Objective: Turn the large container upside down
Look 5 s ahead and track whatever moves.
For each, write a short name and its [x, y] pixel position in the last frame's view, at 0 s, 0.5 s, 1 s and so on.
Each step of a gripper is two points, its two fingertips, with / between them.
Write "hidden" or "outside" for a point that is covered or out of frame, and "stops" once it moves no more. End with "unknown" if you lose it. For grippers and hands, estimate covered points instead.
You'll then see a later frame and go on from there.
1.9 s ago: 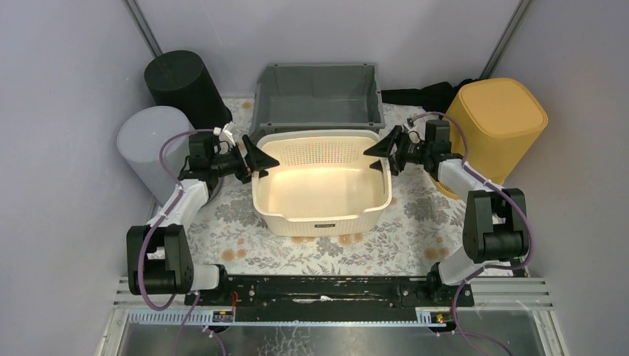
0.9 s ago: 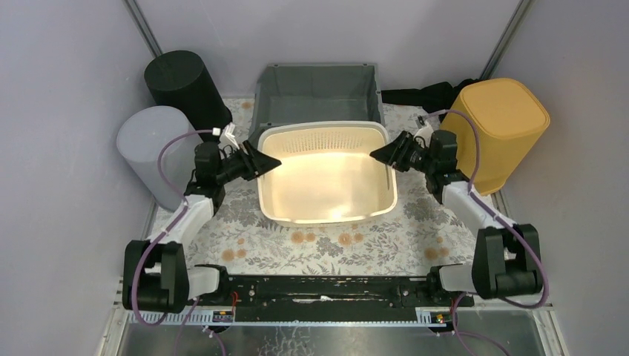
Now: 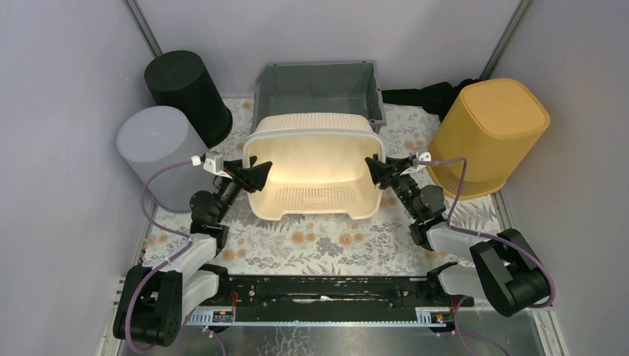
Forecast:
cream perforated basket: [314, 167] [315, 169] [311, 167] [308, 162] [308, 163] [309, 162] [315, 161] [322, 161] [330, 160] [342, 158] [345, 157]
robot's left gripper: [257, 155]/[271, 160] [261, 165]/[279, 173] [258, 169]/[276, 175] [256, 174]/[274, 176] [258, 183]/[276, 183] [258, 182]/[278, 181] [263, 180]/[283, 181] [268, 181]/[289, 183] [279, 179]/[298, 182] [291, 172]/[308, 178] [285, 166]/[304, 173]
robot's right gripper: [366, 158]/[372, 155] [353, 184]/[372, 171] [354, 192]/[372, 182] [360, 201]/[379, 193] [361, 209]/[380, 203] [370, 207]/[387, 207] [377, 180]/[400, 179] [369, 164]/[393, 163] [387, 166]/[390, 166] [397, 169]/[400, 169] [398, 169]/[401, 169]

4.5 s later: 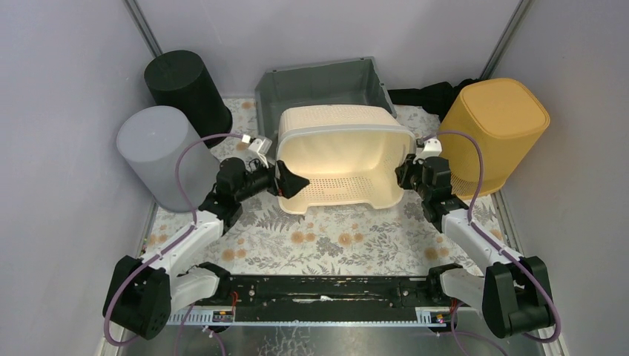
cream perforated basket: [343, 158] [345, 157] [346, 157] [345, 157] [341, 162] [332, 171] [333, 174] [333, 178] stops
robot's left gripper: [291, 171]/[308, 177] [285, 166]/[304, 173] [269, 163]/[289, 165] [258, 163]/[280, 159] [256, 182]/[277, 176] [255, 203]/[274, 194] [255, 208]/[272, 198] [257, 215]/[273, 207] [254, 214]/[270, 208] [248, 203]/[264, 197] [252, 189]/[271, 182]
robot's right gripper: [397, 169]/[400, 169] [398, 169]/[401, 169] [399, 169]/[402, 169] [397, 172]/[400, 172] [391, 175]/[394, 175] [388, 183]/[393, 183] [380, 192]/[398, 191] [383, 184]/[406, 186] [381, 189]/[405, 194] [372, 203]/[390, 209] [373, 212]/[391, 216]

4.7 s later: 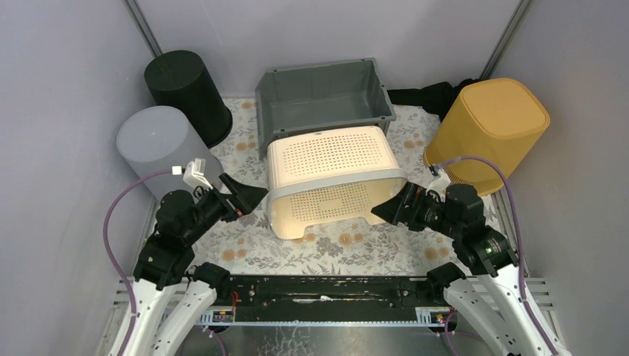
cream perforated basket: [333, 181] [333, 181] [333, 181] [335, 182] [337, 180] [339, 181] [348, 182] stops
robot's left gripper: [249, 196]/[267, 189] [255, 188]/[274, 181] [261, 193]/[274, 190] [266, 200]/[276, 197] [277, 209]/[286, 206] [292, 219]/[303, 218] [319, 238]/[332, 242] [314, 228]/[328, 233] [308, 225]/[325, 232] [309, 221]/[327, 229] [309, 216]/[327, 226]
robot's right gripper: [372, 209]/[390, 214] [372, 216]/[390, 222] [373, 216]/[390, 222] [372, 215]/[390, 221] [373, 191]/[393, 196] [370, 177]/[391, 184] [381, 164]/[401, 176] [408, 163]/[432, 176] [446, 175]/[468, 197] [471, 187]/[486, 214] [487, 190]/[494, 218]

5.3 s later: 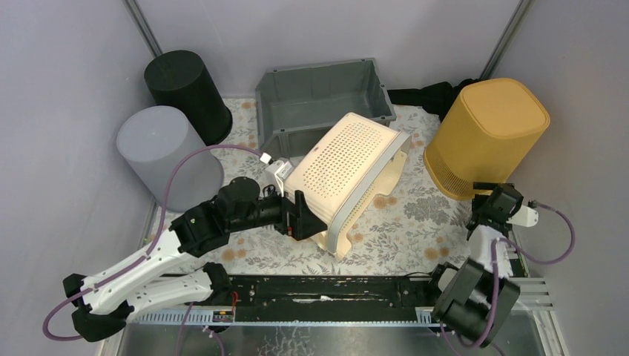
cream perforated basket: [345, 183] [345, 183] [345, 183] [345, 183] [345, 183] [345, 183] [345, 183] [345, 183] [345, 183] [321, 184] [295, 184]
yellow bin: [486, 137] [474, 117] [461, 99] [459, 101] stops
robot's left gripper: [308, 215]/[327, 225] [309, 215]/[329, 224] [305, 215]/[326, 224] [302, 214]/[323, 223] [285, 203]/[307, 213] [265, 207]/[285, 214] [267, 208]/[288, 214] [268, 209]/[290, 215] [268, 209]/[290, 215] [264, 205]/[286, 211] [237, 190]/[256, 197]
robot's right gripper: [480, 184]/[480, 210] [467, 158]/[466, 181] [451, 134]/[453, 156] [457, 138]/[462, 162] [437, 142]/[447, 163] [410, 154]/[415, 172] [372, 162]/[377, 179] [352, 169]/[355, 178] [350, 169]/[350, 172] [346, 169]/[346, 170] [326, 174]/[326, 176]

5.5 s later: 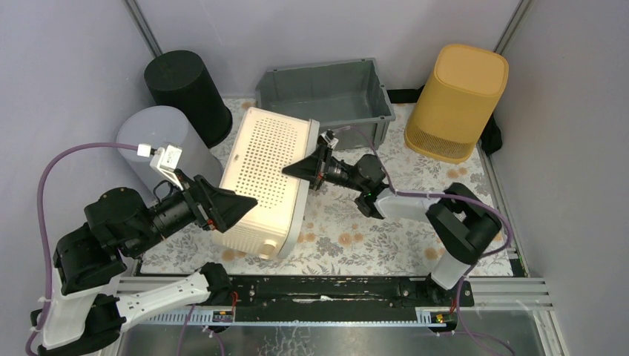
cream perforated basket: [267, 185] [274, 195] [280, 201] [282, 203] [285, 205] [288, 206] [290, 207] [292, 208] [286, 207] [252, 201] [250, 201]
robot's left gripper: [236, 191]/[257, 197] [236, 191]/[257, 197] [236, 192]/[258, 197] [240, 195]/[262, 200] [242, 197]/[265, 203] [246, 200]/[270, 206] [246, 202]/[269, 208] [247, 204]/[269, 209] [249, 206]/[272, 211] [251, 206]/[274, 212] [255, 202]/[282, 206]
robot's right gripper: [283, 169]/[282, 171] [292, 186]/[292, 187] [307, 202]/[305, 206] [323, 211]/[321, 217] [326, 213]/[324, 221] [329, 217]/[329, 226] [331, 219]/[331, 229] [332, 222]/[333, 233] [334, 223]/[335, 234] [339, 235]/[344, 243] [340, 235]/[345, 244]

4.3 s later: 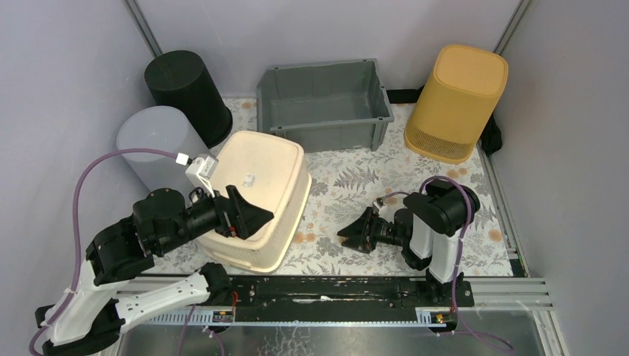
cream perforated basket: [253, 201] [250, 201] [249, 201] [248, 201] [248, 201] [252, 201] [284, 202] [336, 202] [352, 201] [359, 199] [363, 197]
robot's left gripper: [251, 206]/[273, 212] [254, 205]/[279, 210] [249, 197]/[280, 198] [202, 188]/[235, 180] [188, 186]/[218, 174] [194, 181]/[221, 167] [242, 183]/[266, 172] [296, 182]/[319, 175] [313, 173]/[336, 165] [318, 171]/[341, 163] [324, 166]/[347, 159]
robot's right gripper: [339, 234]/[343, 243] [340, 234]/[344, 243] [329, 216]/[339, 220] [331, 222]/[343, 222] [339, 229]/[351, 228] [343, 234]/[355, 233] [348, 238]/[357, 237] [362, 237]/[366, 236] [369, 254]/[373, 251] [366, 256]/[371, 251] [365, 257]/[370, 251]

